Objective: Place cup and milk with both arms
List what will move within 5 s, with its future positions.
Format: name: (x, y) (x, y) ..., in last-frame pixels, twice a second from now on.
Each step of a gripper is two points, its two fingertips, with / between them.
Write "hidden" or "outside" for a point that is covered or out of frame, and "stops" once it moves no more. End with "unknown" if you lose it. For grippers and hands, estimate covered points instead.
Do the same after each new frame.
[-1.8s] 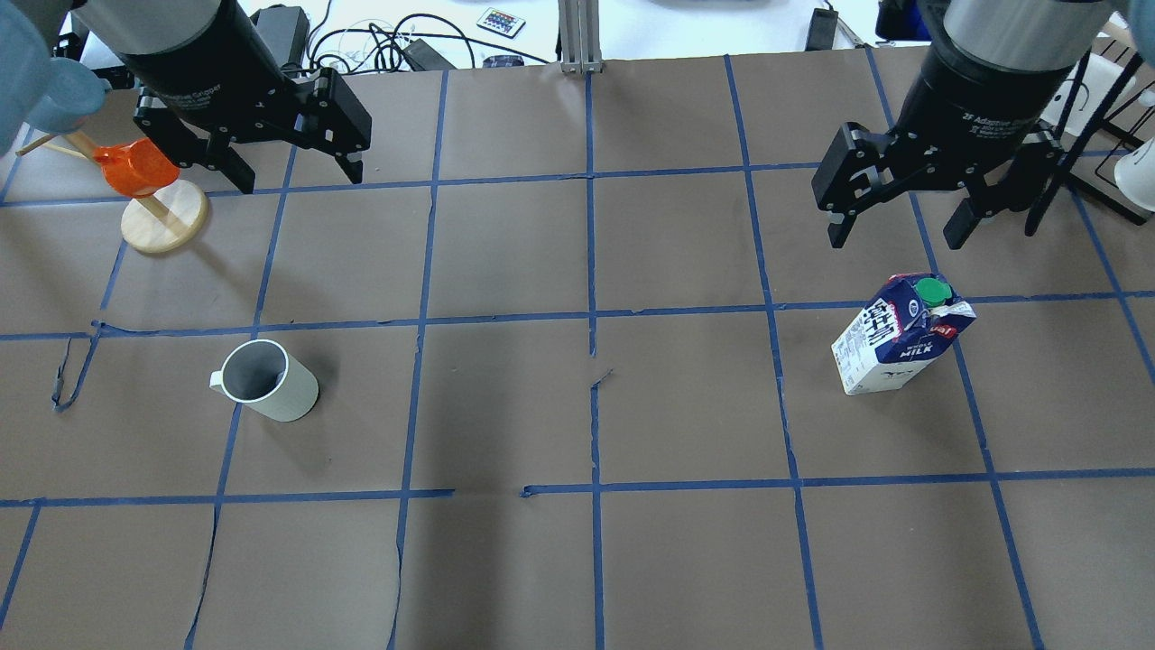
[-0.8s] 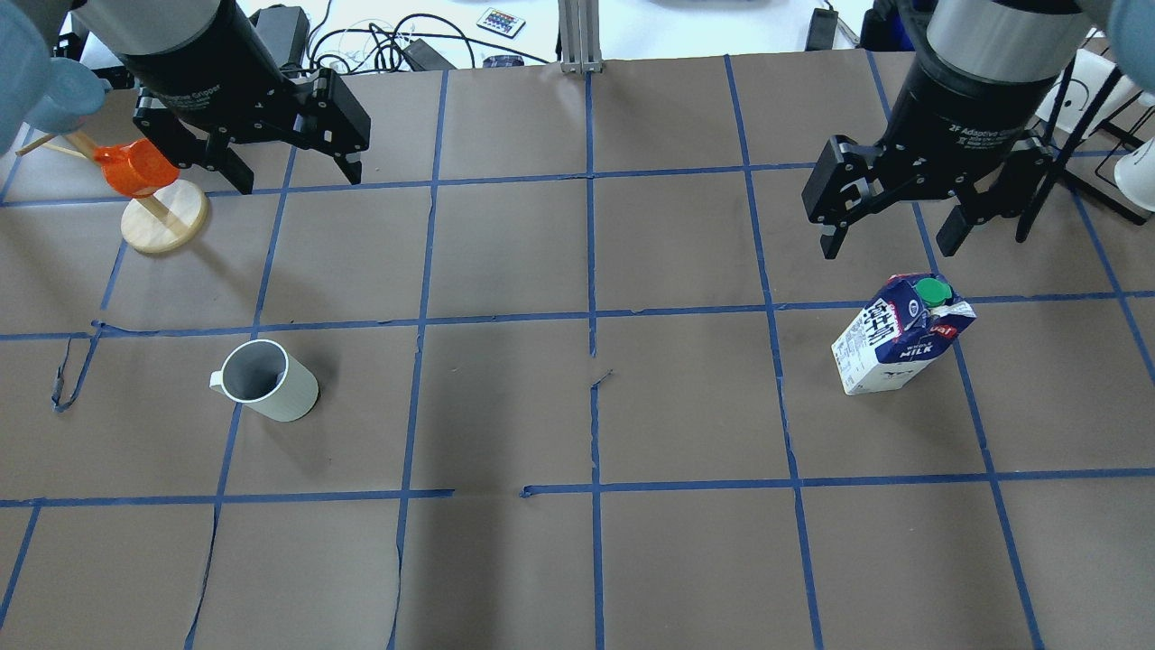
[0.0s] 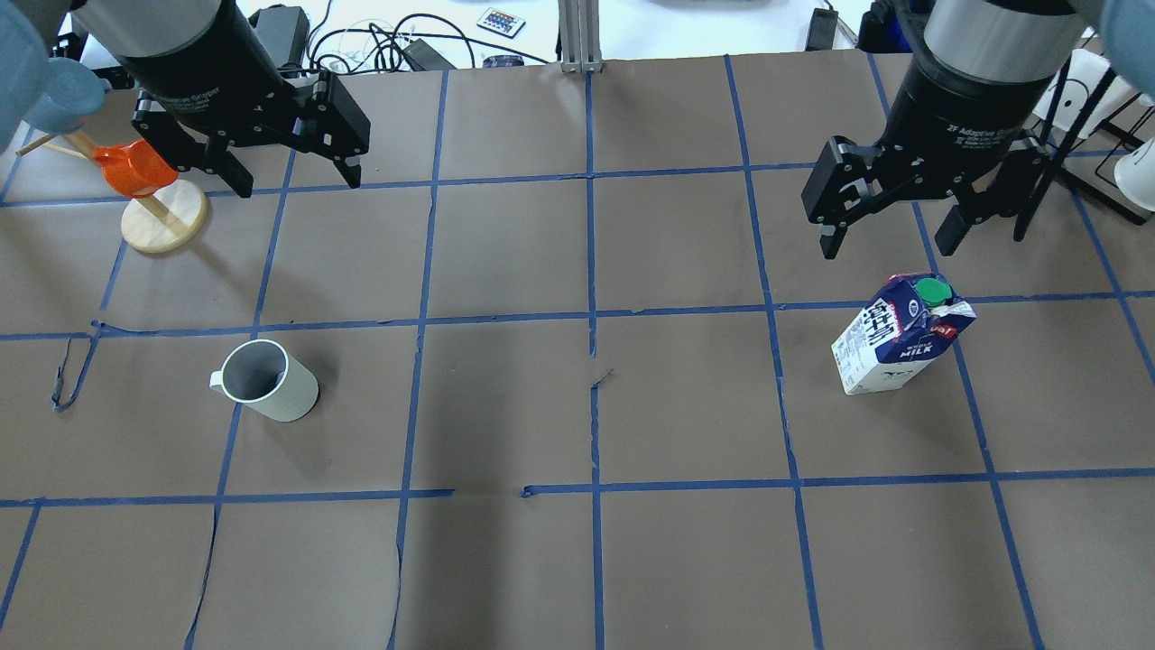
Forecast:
white mug: (267, 381) (267, 381) (267, 381) (267, 381) (267, 381) (267, 381) (267, 381) (267, 381) (270, 378) (309, 343) (387, 299)
robot's left gripper: (254, 190)/(352, 178) (254, 190)/(352, 179) (254, 190)/(352, 179) (254, 190)/(351, 179) (248, 193)/(344, 181) (238, 265)/(322, 253) (234, 345)/(303, 339) (260, 368)/(308, 364) (287, 368)/(291, 368) (327, 324)/(331, 323) (440, 260)/(444, 259)
robot's right gripper: (830, 251)/(935, 249) (829, 250)/(934, 247) (829, 248)/(934, 246) (828, 246)/(933, 244) (831, 244)/(936, 243) (884, 239)/(992, 239) (934, 224)/(1037, 217) (898, 250)/(986, 243) (881, 288)/(961, 278) (883, 302)/(962, 293) (886, 305)/(964, 297)

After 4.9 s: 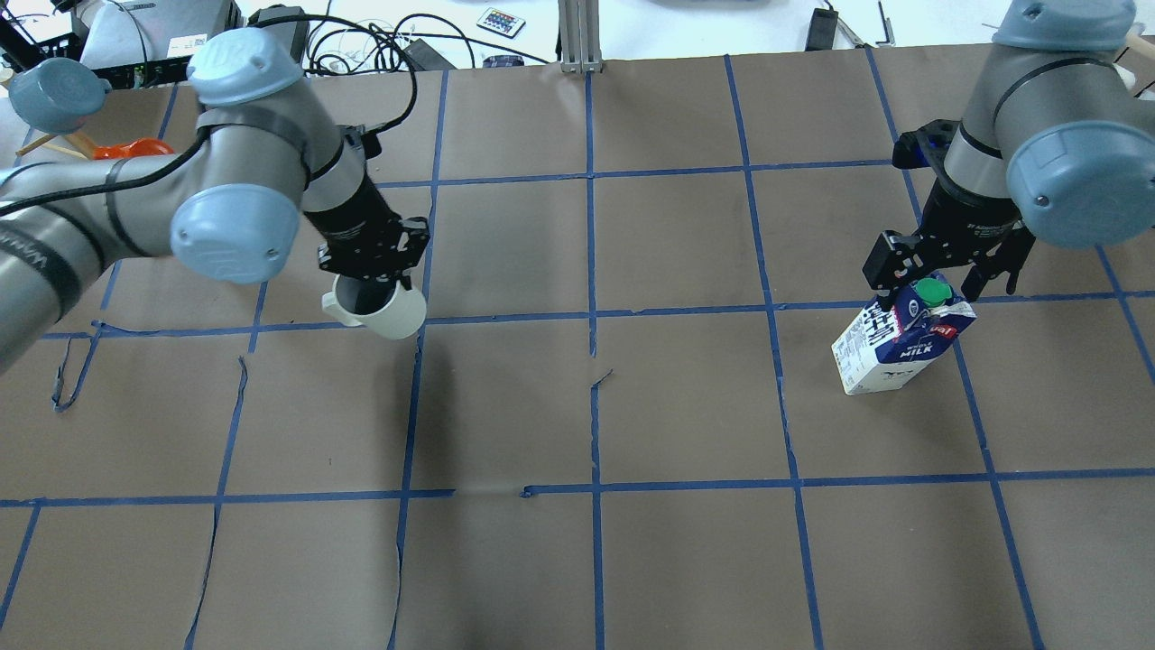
white mug: (377, 303) (465, 261) (537, 233) (575, 241) (590, 244) stops
blue and white milk carton: (899, 336) (899, 336) (901, 330) (908, 309) (895, 286) (773, 241) (713, 222) (696, 216) (688, 214) (681, 211) (668, 209)
robot's left gripper: (426, 267)/(429, 266) (531, 212)/(535, 211) (586, 204)/(589, 203) (603, 221)/(608, 219) (574, 209)/(618, 191) (485, 172)/(559, 157) (377, 211)/(464, 199) (337, 242)/(426, 233) (309, 223)/(399, 216) (296, 212)/(386, 206) (295, 211)/(385, 205)
robot's right gripper: (885, 305)/(963, 297) (891, 303)/(965, 296) (904, 303)/(946, 300) (912, 292)/(944, 289) (893, 247)/(926, 246) (778, 209)/(809, 207) (716, 188)/(746, 188) (682, 176)/(711, 177) (678, 178)/(706, 179) (675, 176)/(703, 177) (662, 175)/(690, 177)

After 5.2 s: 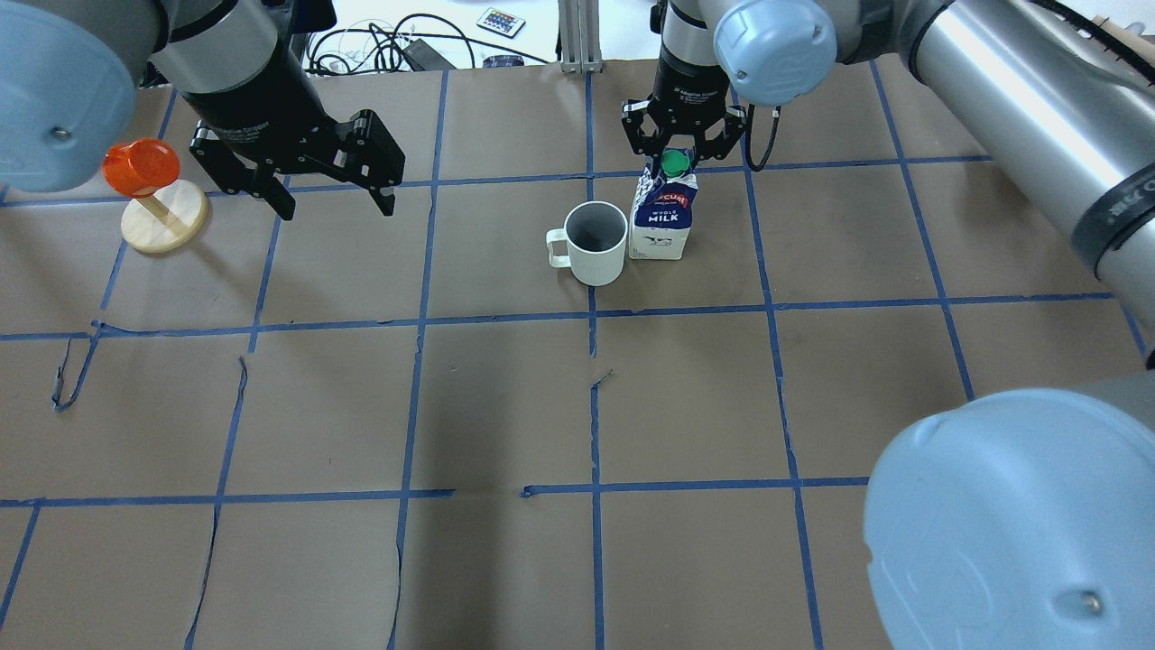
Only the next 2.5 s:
robot's right gripper: (656, 174)/(684, 176) (645, 170)/(700, 173) (683, 161)/(761, 165) (756, 181)/(852, 180) (771, 201)/(871, 200) (777, 203)/(877, 202)

